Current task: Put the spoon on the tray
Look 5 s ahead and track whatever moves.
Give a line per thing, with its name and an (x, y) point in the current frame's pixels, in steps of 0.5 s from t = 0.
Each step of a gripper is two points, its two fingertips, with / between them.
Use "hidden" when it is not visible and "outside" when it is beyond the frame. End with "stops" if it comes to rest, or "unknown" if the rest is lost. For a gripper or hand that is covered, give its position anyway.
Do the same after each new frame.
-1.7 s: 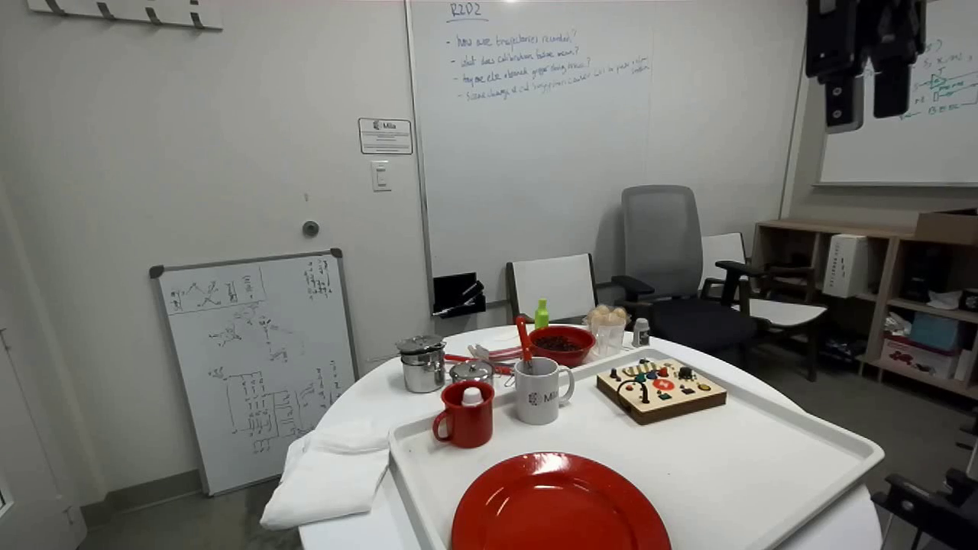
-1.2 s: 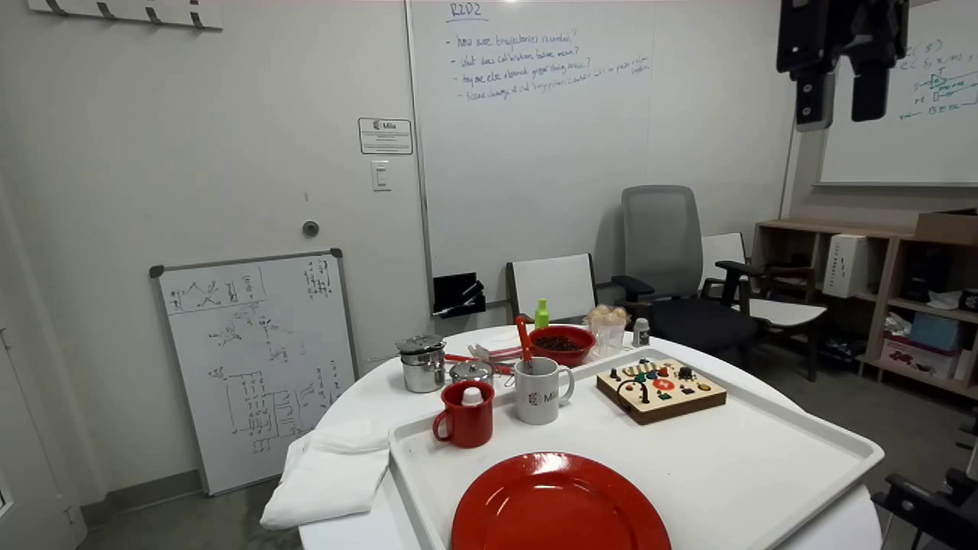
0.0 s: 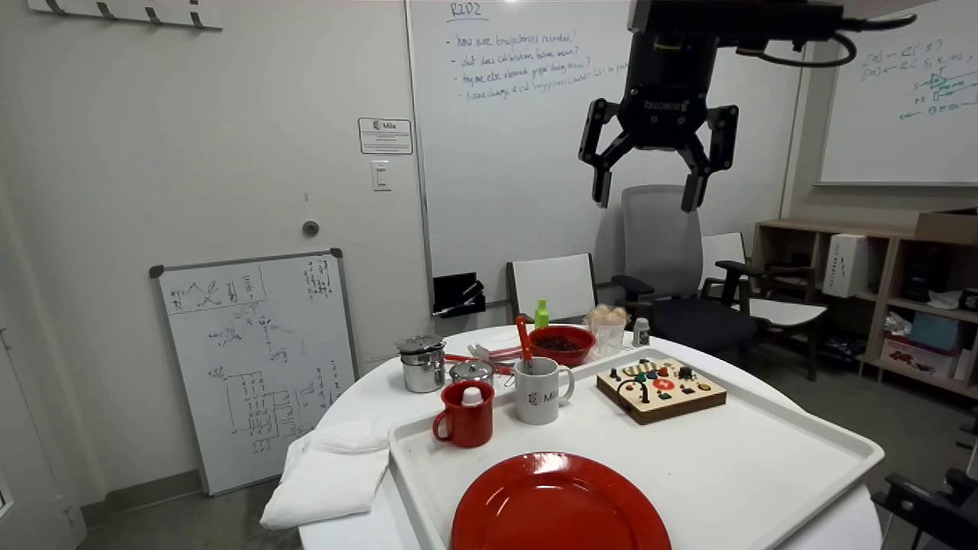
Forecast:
gripper: (683, 213)/(603, 208) (667, 214)/(588, 205) (602, 251)/(537, 240) (558, 303)/(500, 296) (548, 303)/(491, 296) (569, 295)/(514, 293) (563, 297)/(512, 301) (551, 309)/(501, 312) (551, 314)/(503, 317) (540, 321)/(494, 323) (537, 317)/(493, 320)

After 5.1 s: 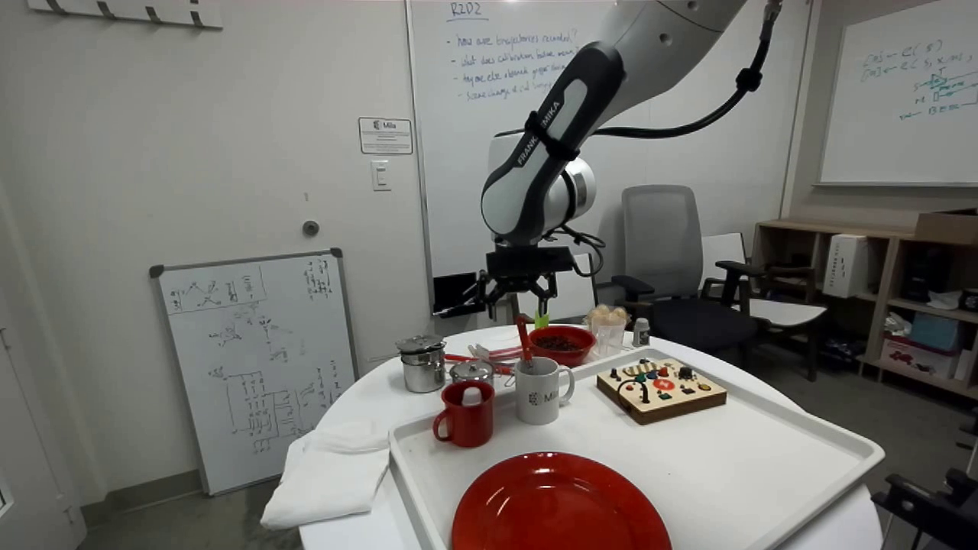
red-handled metal spoon: (529, 365) (529, 365) (529, 365) (528, 352) (526, 331) (525, 310) (550, 306) (589, 311) (620, 321) (632, 347) (639, 368)
gripper: (539, 315)/(496, 319) (550, 316)/(507, 321) (547, 326)/(511, 331) (533, 332)/(522, 333) (531, 329)/(522, 330) (526, 283)/(517, 283) (544, 257)/(534, 257) (581, 264)/(571, 264) (617, 279)/(606, 279) (628, 297)/(617, 298) (651, 341)/(641, 340)

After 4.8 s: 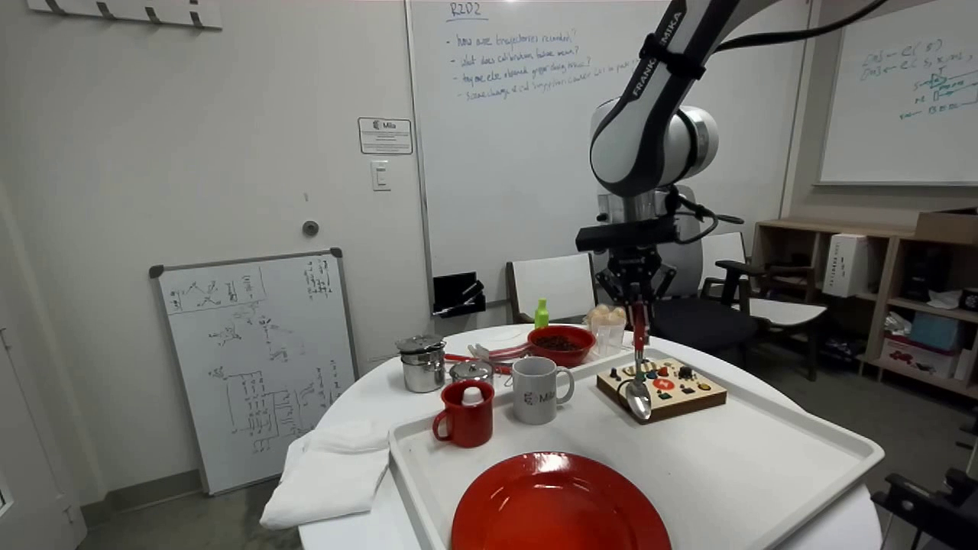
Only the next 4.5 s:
red-handled metal spoon: (639, 362) (640, 376) (630, 394) (623, 401) (625, 422) (627, 429) (627, 427) (627, 426) (631, 439) (633, 443)
gripper: (646, 325)/(635, 324) (651, 343)/(640, 342) (652, 363)/(642, 361) (654, 380)/(647, 376) (666, 408)/(659, 404) (667, 419)/(661, 415) (670, 425)/(665, 420) (671, 424)/(668, 420) (675, 433)/(667, 425) (684, 432)/(665, 414)

